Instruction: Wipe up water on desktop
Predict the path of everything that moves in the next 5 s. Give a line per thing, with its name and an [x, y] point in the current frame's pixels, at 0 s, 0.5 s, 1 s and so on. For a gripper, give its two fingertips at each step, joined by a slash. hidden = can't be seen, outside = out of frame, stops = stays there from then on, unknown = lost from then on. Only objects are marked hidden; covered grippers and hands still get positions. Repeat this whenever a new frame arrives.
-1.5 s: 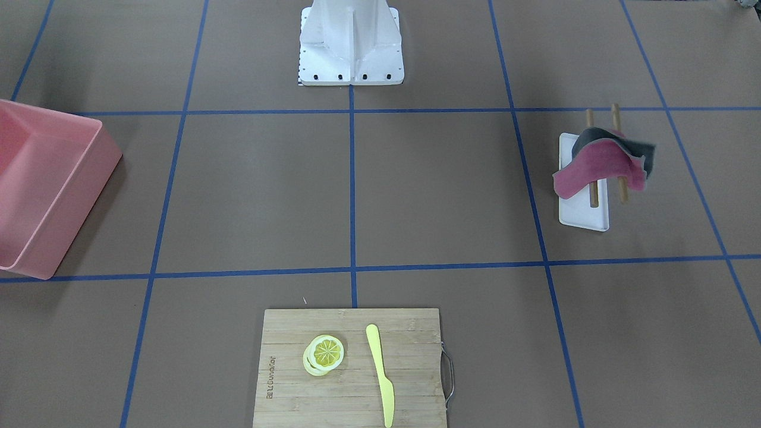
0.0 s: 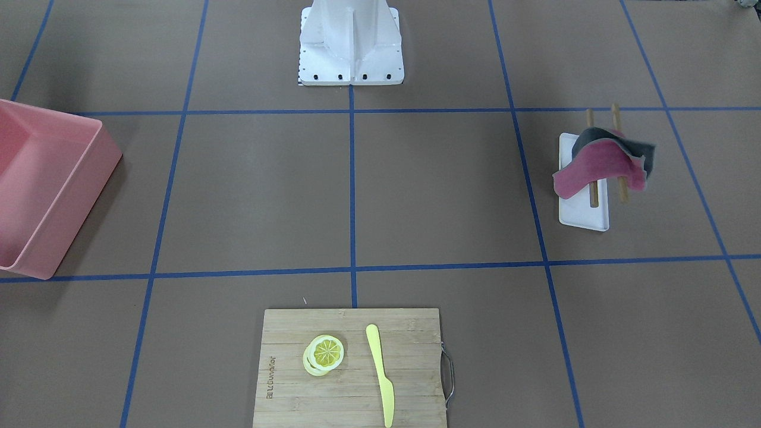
pink and grey cloth: [604, 162] [604, 162] [604, 162] [602, 161] [596, 160] [590, 158] [599, 163] [609, 168] [563, 161] [507, 150] [438, 131]
robot's left gripper: outside outside [750, 167]/[704, 149] [652, 161]/[617, 143] [621, 157]/[595, 143] [613, 154]/[606, 150] [629, 153]/[627, 152] [635, 154]/[633, 153] [612, 154]/[610, 154] [541, 138]/[539, 138] [452, 116]/[451, 116]
robot's right gripper: outside outside outside outside outside outside [0, 106]/outside [49, 117]/outside [226, 125]/[175, 143] [353, 106]/[311, 127] [397, 108]/[357, 128]

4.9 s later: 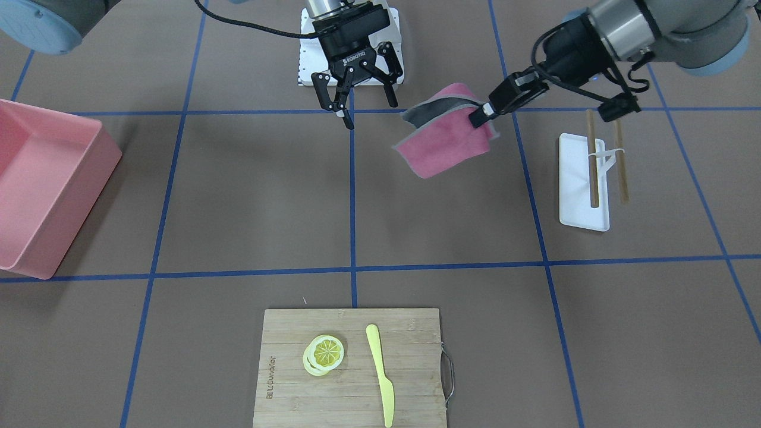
pink and grey cloth: [446, 132] [415, 129] [384, 126] [352, 125] [298, 150] [244, 175] [196, 197] [213, 193] [230, 190] [235, 186] [164, 182]
robot's left gripper: [472, 121]/[471, 121] [425, 97]/[423, 97] [451, 104]/[439, 101] [594, 166]/[568, 156] [736, 189]/[696, 176] outside stops
robot's right gripper: [392, 106]/[352, 127] [396, 115]/[364, 132] [367, 122]/[366, 122] [334, 126]/[333, 127] [255, 161]/[253, 161] [185, 164]/[184, 164] [184, 185]/[183, 185] [309, 191]/[308, 191] [326, 183]/[325, 183] [196, 162]/[195, 162] [52, 111]/[50, 111]

